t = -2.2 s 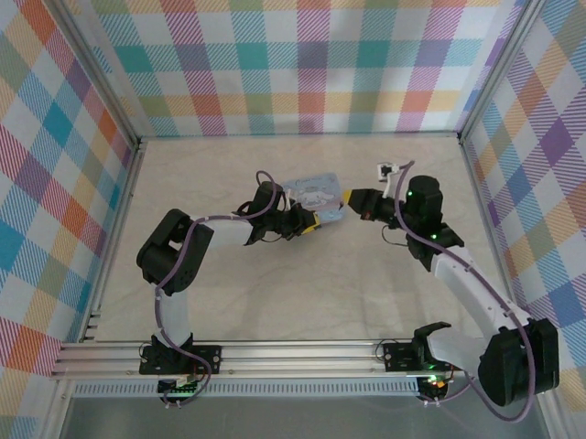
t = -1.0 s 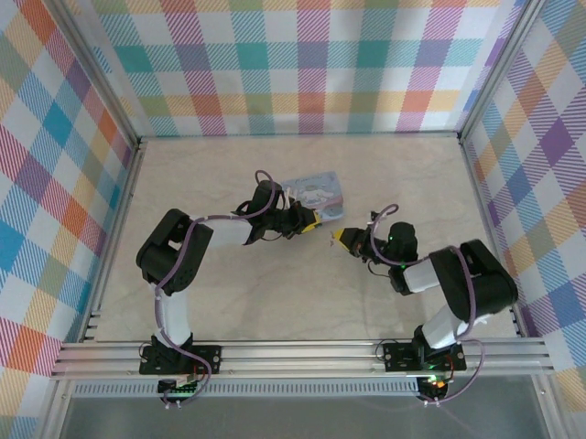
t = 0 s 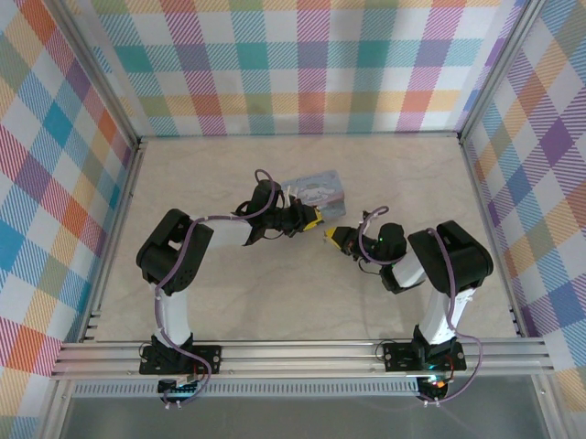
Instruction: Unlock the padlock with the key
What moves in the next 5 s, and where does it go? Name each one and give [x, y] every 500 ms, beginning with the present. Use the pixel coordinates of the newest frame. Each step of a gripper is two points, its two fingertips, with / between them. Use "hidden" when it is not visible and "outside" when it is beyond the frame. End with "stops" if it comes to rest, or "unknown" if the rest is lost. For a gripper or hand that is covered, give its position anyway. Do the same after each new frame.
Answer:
light blue cartoon box: [315, 198] [315, 198] [315, 198] [315, 197] [315, 197] [314, 196] [314, 195] [312, 194] [310, 191] [307, 189] [307, 187]
small padlock: [320, 219] [320, 219] [320, 219] [320, 218] [320, 218] [319, 217] [318, 216] [317, 214] [315, 211] [313, 206] [312, 202]
small silver keys on a ring: [325, 237] [325, 235] [324, 233] [323, 231] [323, 231] [322, 231] [321, 230] [320, 225] [318, 222] [316, 216] [315, 213]
robot's left gripper: [318, 219]/[319, 218] [318, 219]/[319, 218] [318, 220]/[319, 219] [318, 220]/[319, 219] [318, 220]/[319, 219] [318, 219]/[318, 218] [317, 218]/[318, 217] [317, 216]/[318, 214] [316, 212]/[317, 211] [314, 206]/[314, 205] [313, 202]/[314, 201]
robot's right gripper: [328, 231]/[328, 232] [327, 230]/[328, 231] [326, 228]/[326, 228] [326, 228]/[326, 228] [326, 231]/[326, 231] [325, 227]/[325, 227] [324, 225]/[324, 225] [323, 221]/[323, 222] [323, 218]/[323, 218] [319, 211]/[319, 211] [317, 207]/[317, 208]

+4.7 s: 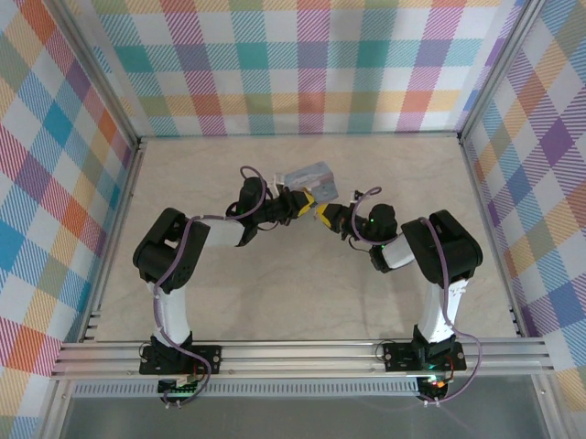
light blue cartoon box: [307, 187] [307, 187] [307, 187] [308, 190] [310, 192] [313, 197] [308, 207] stops
small padlock: [312, 203] [312, 202] [312, 203] [314, 209] [316, 213] [316, 217] [304, 228] hidden hidden hidden hidden
small silver keys on a ring: [316, 213] [315, 212] [319, 214] [320, 209] [310, 229] [290, 253] [290, 253] hidden hidden hidden hidden
robot's left gripper: [313, 203]/[314, 202] [313, 202]/[314, 201] [313, 204]/[313, 202] [314, 210]/[314, 208] [316, 213]/[317, 212] [316, 217]/[316, 216] [303, 231]/[304, 231] [290, 237]/[299, 233] [255, 250]/[271, 245] [243, 253]/[261, 246] [243, 255]/[260, 248]
robot's right gripper: [318, 209]/[318, 209] [318, 207]/[318, 207] [321, 207]/[321, 207] [321, 207]/[321, 207] [311, 225]/[311, 225] [320, 228]/[320, 228] [324, 236]/[326, 238] [317, 251]/[324, 255] [291, 252]/[301, 253] [284, 254]/[290, 255] [288, 255]/[289, 255]

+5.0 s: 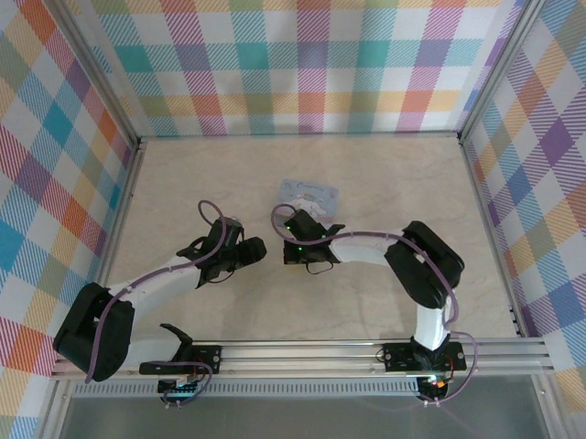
small silver keys on a ring: hidden [295, 233] [299, 228] [301, 221] [303, 221] [306, 225] [306, 228] [306, 231] stops
robot's left gripper: [243, 255]/[260, 248] [262, 227]/[274, 220] [287, 209]/[291, 210] [300, 220]/[302, 223] [304, 225]/[304, 226] [304, 228]/[304, 228] [307, 234]/[307, 234] [306, 239]/[306, 239] [301, 233]/[302, 238] [301, 236]/[302, 238] [301, 239]/[301, 240]
robot's right gripper: [289, 255]/[289, 255] [298, 224]/[298, 224] [302, 222]/[303, 222] [303, 215]/[303, 215] [304, 212]/[304, 212] [308, 214]/[313, 213] [307, 228]/[311, 226] [308, 232]/[308, 231] [309, 227]/[309, 227] [310, 224]/[310, 224] [313, 228]/[316, 226]

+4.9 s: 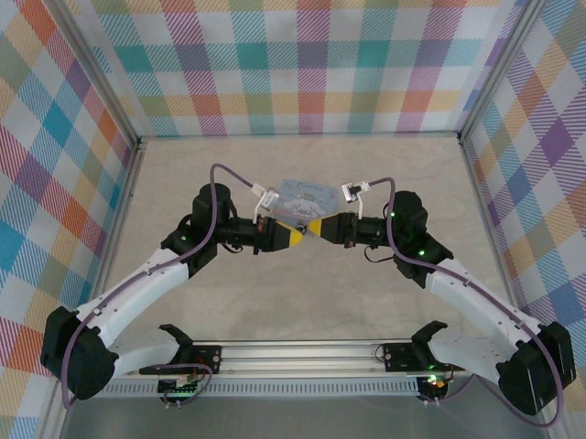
small silver keys on a ring: [306, 231] [308, 244] [309, 250] stops
robot's left gripper: [301, 237]/[301, 237] [305, 248]/[305, 248] [303, 254]/[303, 254] [303, 255]/[303, 255] [303, 256]/[303, 256] [303, 258]/[303, 258] [303, 255]/[303, 256] [302, 253]/[302, 253] [299, 249]/[299, 249] stops
robot's right gripper: [311, 225]/[313, 224] [314, 235]/[318, 232] [312, 243]/[316, 240] [310, 247]/[311, 245] [311, 248]/[311, 247] [308, 256]/[309, 254] [307, 256]/[309, 252] [306, 253]/[309, 249] stops

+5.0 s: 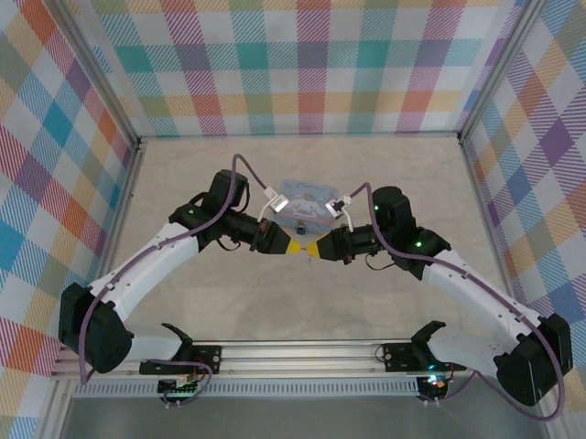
light blue cartoon box: [305, 208] [305, 208] [305, 208] [305, 208] [310, 204] [320, 204] [322, 203] [327, 205] stops
small padlock: [300, 229] [300, 229] [300, 229] [300, 229] [305, 226] [320, 225] [322, 225] [328, 227] stops
small silver keys on a ring: [308, 253] [319, 231] hidden hidden hidden hidden hidden hidden hidden hidden hidden
robot's left gripper: [299, 248]/[299, 248] [287, 239]/[300, 242] [272, 239]/[294, 237] [289, 232]/[310, 236] [299, 226]/[319, 233] [317, 229]/[328, 236] [319, 227]/[334, 233] [327, 231]/[338, 236] [331, 232]/[343, 236] [332, 230]/[343, 233] [329, 229]/[339, 232]
robot's right gripper: [308, 250]/[308, 250] [319, 229]/[319, 229] [328, 195]/[328, 194] [325, 166]/[325, 166] [321, 174]/[321, 174] [318, 174]/[318, 174] [318, 175]/[319, 175] [316, 177]/[316, 177] [316, 178]/[316, 178] [317, 178]/[317, 178] [351, 169]/[351, 169]

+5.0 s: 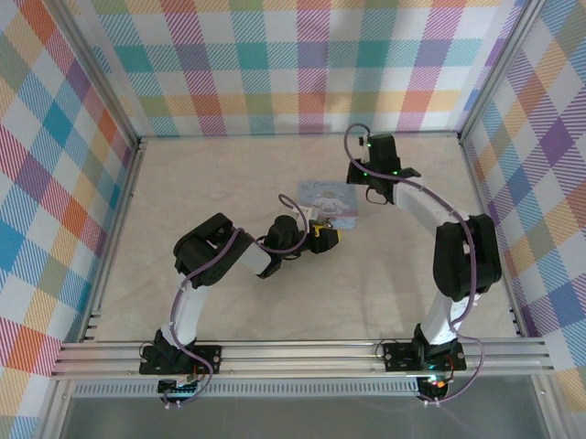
small silver keys on a ring: hidden hidden hidden hidden hidden [349, 220] [348, 229] [343, 233] [338, 232] [335, 229] [334, 227]
robot's left gripper: [329, 229]/[339, 232] [328, 229]/[338, 231] [327, 229]/[333, 230] [325, 229]/[327, 229] [320, 236]/[321, 235] [321, 232]/[323, 231] [326, 219]/[328, 218] [328, 214]/[329, 213] stops
robot's right gripper: [351, 169]/[352, 169] [353, 199]/[353, 199] [353, 200]/[353, 200] [352, 204]/[353, 204] [357, 212]/[357, 212] [352, 210]/[353, 210] [351, 228]/[351, 228] [346, 233]/[346, 233] [339, 230]/[339, 230] [337, 227]/[337, 227] [335, 227]/[335, 227]

